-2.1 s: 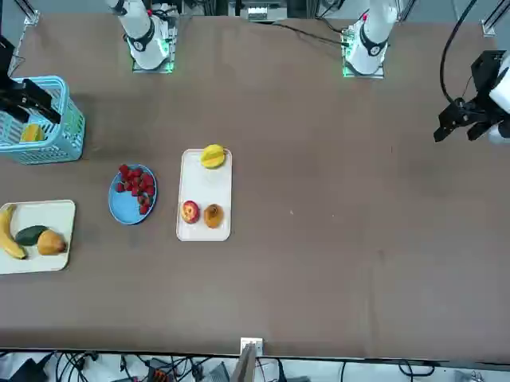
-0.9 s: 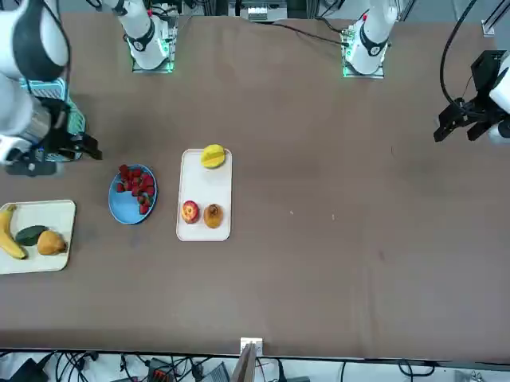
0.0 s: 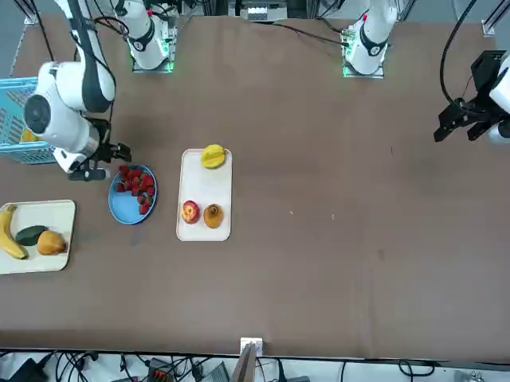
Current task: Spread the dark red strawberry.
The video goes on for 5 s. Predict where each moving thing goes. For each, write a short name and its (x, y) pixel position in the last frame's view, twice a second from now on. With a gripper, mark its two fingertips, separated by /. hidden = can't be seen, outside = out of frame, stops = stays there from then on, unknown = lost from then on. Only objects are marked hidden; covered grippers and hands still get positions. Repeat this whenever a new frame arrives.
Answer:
left gripper: (130, 159)/(112, 160) (128, 162)/(111, 163) (125, 164)/(109, 167) (127, 165)/(112, 169) (130, 167)/(117, 171) (131, 169)/(119, 173) (130, 169)/(120, 173) (128, 178)/(119, 182) (127, 190)/(117, 194) (126, 198)/(117, 203) (130, 195)/(120, 202)

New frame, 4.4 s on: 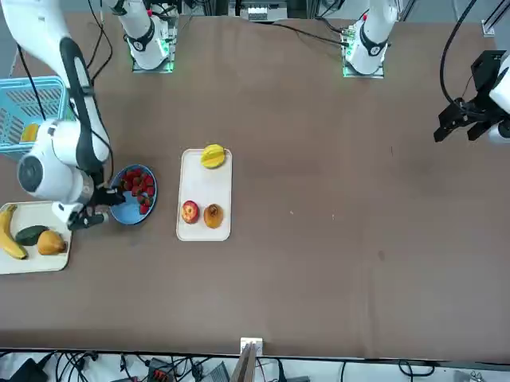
left gripper: (125, 199)/(116, 203) (129, 196)/(120, 202) (133, 193)/(123, 201) (136, 189)/(125, 198) (139, 184)/(128, 192) (141, 179)/(130, 186) (142, 177)/(131, 183) (141, 178)/(131, 184) (140, 178)/(131, 184) (135, 182)/(126, 188) (130, 186)/(121, 192)

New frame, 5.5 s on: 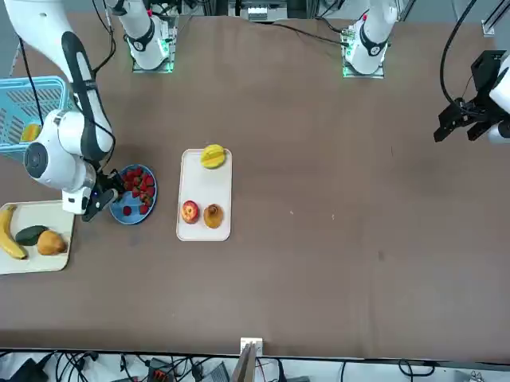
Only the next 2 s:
left gripper: (124, 190)/(116, 196) (126, 193)/(116, 198) (111, 193)/(101, 195) (88, 179)/(69, 181) (63, 161)/(34, 164)

